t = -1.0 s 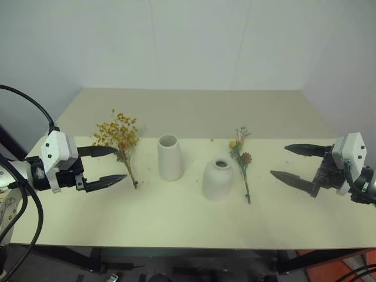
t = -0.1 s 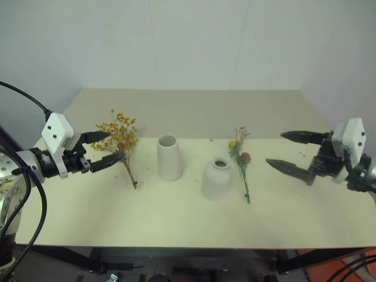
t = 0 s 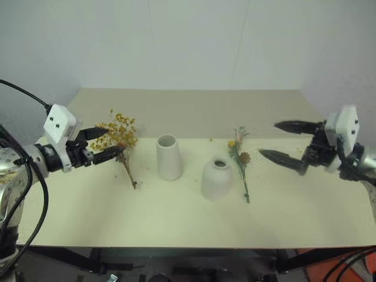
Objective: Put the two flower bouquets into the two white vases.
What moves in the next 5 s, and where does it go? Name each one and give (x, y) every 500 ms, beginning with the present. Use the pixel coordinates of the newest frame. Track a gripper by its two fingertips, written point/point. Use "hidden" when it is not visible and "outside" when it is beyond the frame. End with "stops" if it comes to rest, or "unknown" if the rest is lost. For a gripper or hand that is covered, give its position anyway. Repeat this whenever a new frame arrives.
yellow flower bouquet: (120, 144) (120, 144) (120, 144) (131, 145) (116, 73) (157, 34) (167, 52) (176, 93) (175, 105) (169, 107) (166, 109)
left gripper: (109, 130)/(125, 149) (120, 151)/(131, 161) (124, 161)/(139, 168) (122, 162)/(127, 164) (119, 117)/(125, 119) (166, 88)/(170, 89) (172, 106)/(176, 107) (169, 118)/(179, 123) (174, 127)/(188, 137) (190, 133)/(205, 148) (206, 140)/(222, 159)
right gripper: (274, 125)/(259, 151) (247, 113)/(232, 136) (242, 112)/(226, 135) (243, 112)/(227, 135) (246, 112)/(230, 134) (247, 115)/(230, 136) (249, 115)/(232, 136) (250, 115)/(233, 137) (252, 128)/(236, 145) (253, 150)/(240, 160) (250, 170)/(241, 174)

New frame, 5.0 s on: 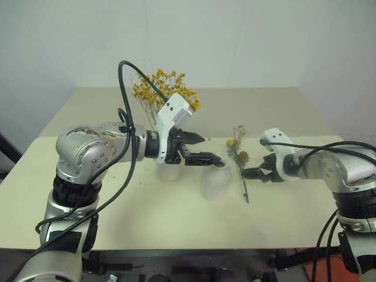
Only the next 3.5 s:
green bouquet with pine cone: (241, 160) (232, 162) (234, 146) (264, 68) (232, 64) (221, 82) (221, 121) (222, 135)
left gripper: (206, 140)/(222, 159) (205, 146)/(217, 168) (204, 150)/(215, 174) (204, 151)/(213, 176) (202, 151)/(210, 177) (201, 152)/(209, 177) (200, 152)/(208, 177) (176, 147)/(186, 172)
right gripper: (250, 170)/(241, 174) (245, 175)/(240, 178) (244, 167)/(242, 169) (254, 113)/(251, 115) (226, 122)/(223, 123) (220, 138)/(216, 140) (228, 144)/(212, 155) (259, 147)/(239, 160)

